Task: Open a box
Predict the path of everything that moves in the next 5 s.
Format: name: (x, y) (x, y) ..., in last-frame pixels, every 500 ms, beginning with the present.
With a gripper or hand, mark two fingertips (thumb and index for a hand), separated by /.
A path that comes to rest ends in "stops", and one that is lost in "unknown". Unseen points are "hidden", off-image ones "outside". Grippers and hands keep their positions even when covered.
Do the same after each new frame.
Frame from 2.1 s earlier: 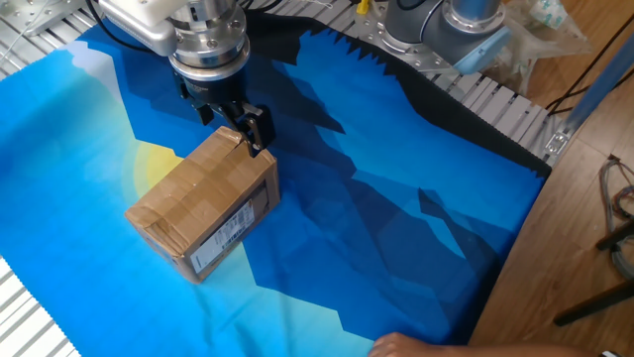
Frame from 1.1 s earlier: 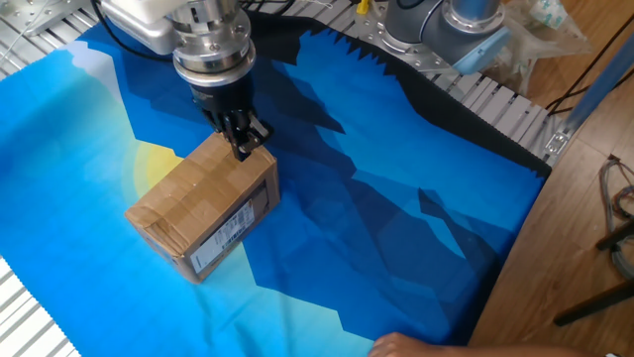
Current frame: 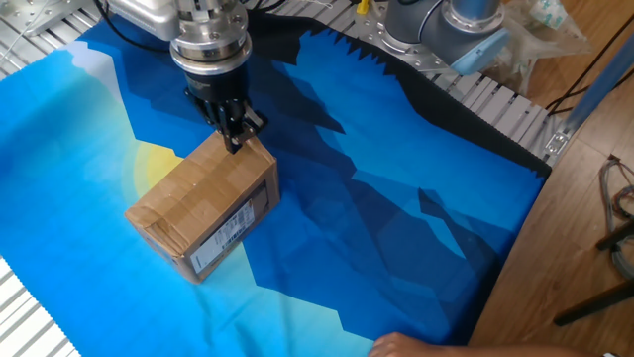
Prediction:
gripper: (236, 145)/(236, 145) (239, 148)/(239, 148) (250, 149)/(249, 149) (279, 157)/(278, 157) (290, 166)/(289, 166) (288, 171)/(287, 171) (280, 176)/(279, 175) (269, 174)/(268, 174) (239, 161)/(238, 161) (212, 160)/(211, 159) (205, 161)/(205, 161)

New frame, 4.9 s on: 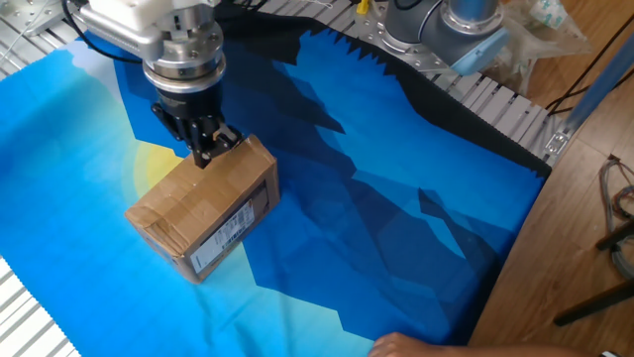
human hand: (371, 355)/(376, 345) (371, 355)/(376, 345) (371, 355)/(376, 345) (371, 355)/(376, 345) (371, 355)/(376, 345) (371, 355)/(376, 345) (371, 355)/(376, 345) (371, 355)/(376, 345) (354, 317)/(356, 299) (314, 218)/(305, 183) (292, 182)/(284, 147)
gripper: (206, 160)/(205, 160) (207, 165)/(206, 164) (218, 173)/(217, 173) (246, 186)/(245, 186) (263, 204)/(262, 204) (261, 219)/(260, 219) (254, 224)/(253, 224) (251, 204)/(251, 203) (242, 193)/(241, 192) (228, 184)/(227, 184) (219, 180)/(218, 179)

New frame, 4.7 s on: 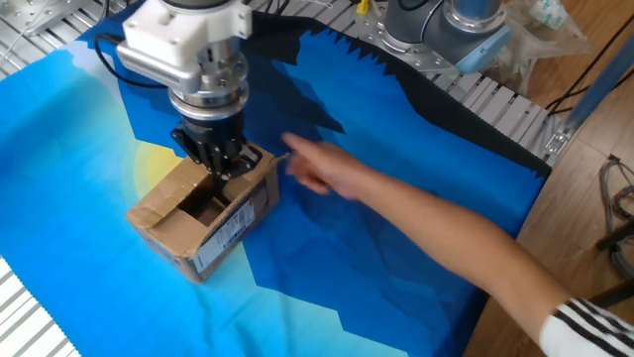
brown cardboard box: (205, 203) (204, 203) (204, 203) (203, 202) (203, 202) (201, 200) (197, 195) stops
human hand: (297, 178)/(284, 137) (289, 184)/(284, 153) (280, 189)/(284, 170) (275, 192)/(283, 179) (275, 192)/(283, 179) (275, 193)/(283, 180) (275, 192)/(282, 179) stops
gripper: (224, 181)/(223, 181) (216, 178)/(215, 178) (202, 167)/(201, 167) (217, 174)/(216, 174) (218, 189)/(217, 188) (198, 174)/(198, 173) (185, 146)/(184, 145) (182, 141)/(182, 141) (175, 143)/(174, 143) (167, 137)/(166, 137) (165, 157)/(164, 157)

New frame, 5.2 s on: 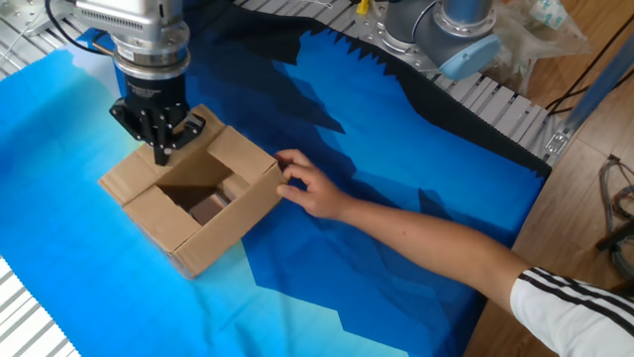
human hand: (277, 188)/(283, 177) (289, 179)/(286, 167) (298, 174)/(286, 163) (297, 173)/(284, 163) (295, 171)/(282, 162) (294, 169)/(280, 161) (288, 146)/(266, 131) (233, 138)/(216, 126) (220, 139)/(204, 132) (257, 135)/(234, 126) (336, 178)/(321, 172)
gripper: (166, 160)/(165, 160) (169, 166)/(168, 166) (178, 156)/(177, 156) (203, 166)/(203, 166) (214, 178)/(214, 178) (189, 156)/(188, 156) (166, 137)/(165, 137) (162, 153)/(161, 153) (165, 158)/(164, 158) (176, 153)/(175, 153) (202, 167)/(201, 167)

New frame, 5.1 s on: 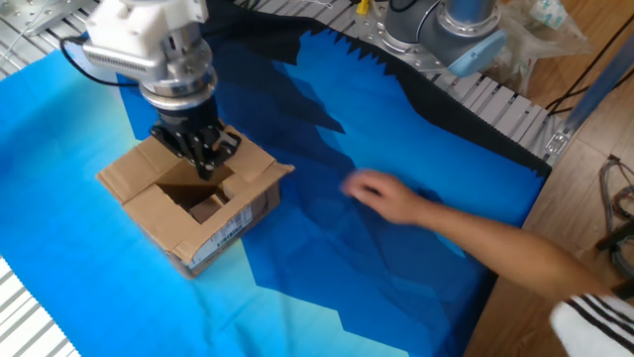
brown cardboard box: (197, 193) (197, 193) (197, 193) (214, 183) (220, 178) stops
human hand: (355, 192)/(343, 189) (358, 208)/(354, 208) (358, 207)/(354, 208) (358, 206)/(354, 208) (281, 240)/(274, 203) (262, 240)/(259, 213) (262, 227)/(254, 212) (278, 214)/(274, 199) (299, 180)/(306, 168) (298, 183)/(303, 155) (298, 181)/(302, 153)
gripper: (208, 172)/(207, 172) (224, 183)/(223, 183) (230, 183)/(229, 183) (248, 169)/(248, 169) (255, 151)/(254, 151) (255, 132)/(254, 132) (261, 117)/(260, 117) (272, 124)/(272, 124) (281, 131)/(280, 131) (284, 116)/(284, 116) (285, 127)/(284, 126)

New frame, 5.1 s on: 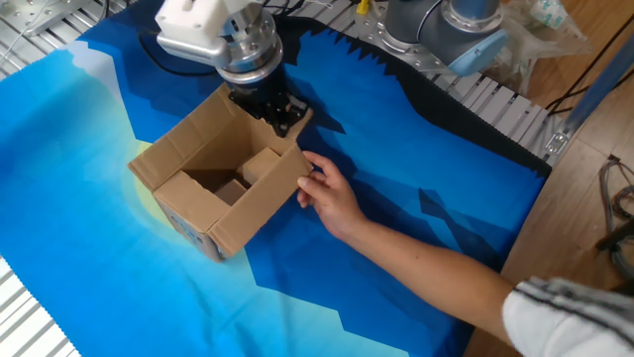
gripper: (284, 129)/(284, 129) (282, 135)/(281, 135) (273, 127)/(272, 127) (253, 145)/(252, 145) (234, 167)/(233, 167) (227, 183)/(226, 182) (225, 181)/(224, 180) (214, 197)/(213, 196) (212, 205)/(211, 205) (217, 206)/(216, 205) (222, 199)/(221, 198)

